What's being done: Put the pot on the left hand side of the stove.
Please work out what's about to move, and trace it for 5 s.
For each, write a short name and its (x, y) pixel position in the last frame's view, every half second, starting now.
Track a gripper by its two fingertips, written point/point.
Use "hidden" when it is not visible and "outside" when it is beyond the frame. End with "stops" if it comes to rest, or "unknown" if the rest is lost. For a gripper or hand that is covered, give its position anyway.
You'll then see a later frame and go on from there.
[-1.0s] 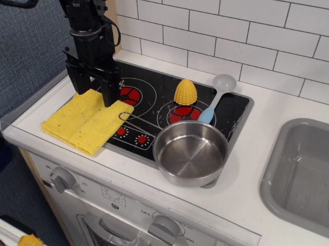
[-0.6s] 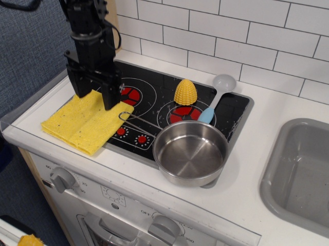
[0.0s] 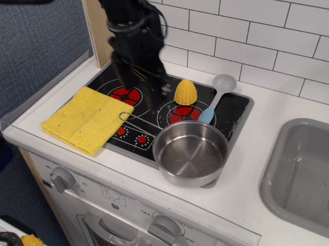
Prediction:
steel pot with wire handle: (189, 152) (189, 152) (190, 153) (194, 153) (203, 151) (200, 125) (179, 59) (148, 60) (135, 57) (133, 67) (135, 72)
black robot gripper: (128, 87)/(154, 107) (197, 135)/(218, 169) (213, 159)/(238, 194) (216, 167)/(241, 197) (224, 178)/(232, 188) (225, 146)/(231, 156) (206, 77)/(213, 86) (172, 70)/(179, 77) (158, 66)/(166, 71) (153, 76)/(163, 81) (150, 79)/(172, 86)

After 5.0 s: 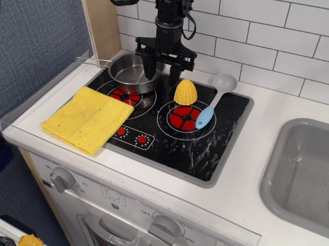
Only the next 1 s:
black robot gripper: (150, 79)/(172, 86) (147, 55)/(175, 66) (139, 59)/(168, 73)

